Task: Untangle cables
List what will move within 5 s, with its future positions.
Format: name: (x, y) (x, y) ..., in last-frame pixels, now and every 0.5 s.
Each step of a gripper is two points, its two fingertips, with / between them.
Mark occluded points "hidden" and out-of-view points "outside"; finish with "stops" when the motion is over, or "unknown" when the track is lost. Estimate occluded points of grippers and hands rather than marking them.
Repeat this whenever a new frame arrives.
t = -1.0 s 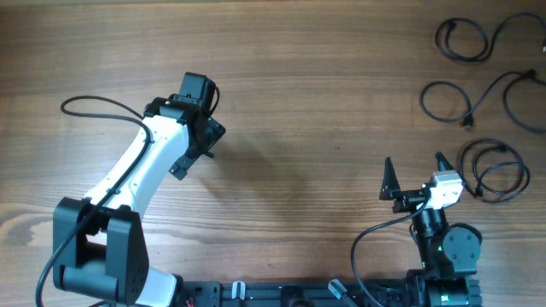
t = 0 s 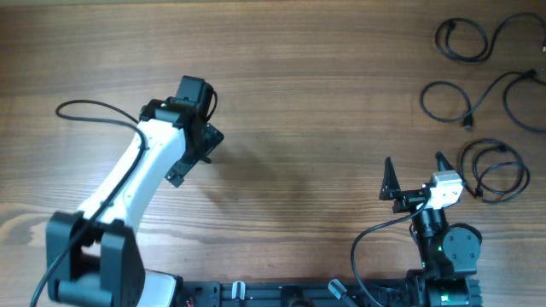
robot's left gripper: (177, 175)/(206, 145) (149, 176)/(185, 144) (147, 178)/(194, 172) (167, 180)/(213, 194) (150, 183)/(197, 189) (149, 176)/(197, 183) (148, 162)/(196, 170) (146, 151)/(195, 160) (143, 157)/(188, 157) (146, 162)/(190, 163) (143, 162)/(189, 163)

